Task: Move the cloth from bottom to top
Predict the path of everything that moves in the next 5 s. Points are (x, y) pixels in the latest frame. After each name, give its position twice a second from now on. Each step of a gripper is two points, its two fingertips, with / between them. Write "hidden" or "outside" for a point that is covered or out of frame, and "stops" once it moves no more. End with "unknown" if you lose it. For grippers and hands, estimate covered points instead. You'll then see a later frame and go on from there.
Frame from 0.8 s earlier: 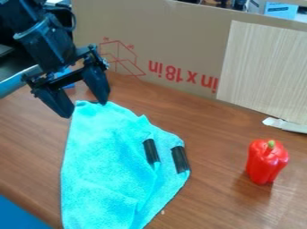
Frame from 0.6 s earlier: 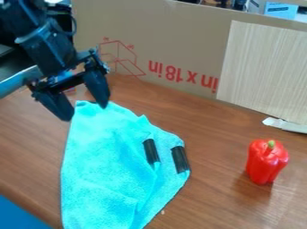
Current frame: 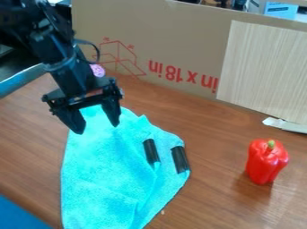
turquoise cloth with black tape: (116, 169) (116, 169) (116, 169) (116, 169) (131, 160) (153, 149) (182, 144) (175, 147) (150, 153) (133, 157) (123, 157)
black robot gripper: (81, 134)/(116, 126) (80, 144)/(116, 142) (85, 149)/(119, 147) (90, 155)/(123, 154) (107, 145)/(140, 143) (130, 132)/(162, 128) (158, 127)/(189, 121) (145, 131)/(176, 126) (115, 139)/(146, 135) (83, 142)/(116, 139) (69, 143)/(102, 139)

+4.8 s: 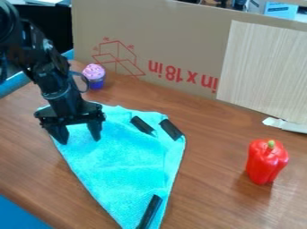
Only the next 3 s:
turquoise cloth with black tape: (122, 159) (125, 155) (127, 152) (129, 149) (149, 140) (168, 142) (171, 143)
black robot gripper: (64, 144)/(97, 141) (76, 140)/(108, 137) (87, 135)/(119, 133) (98, 131)/(129, 129) (123, 121)/(153, 120) (141, 123)/(171, 121) (141, 125)/(170, 121)

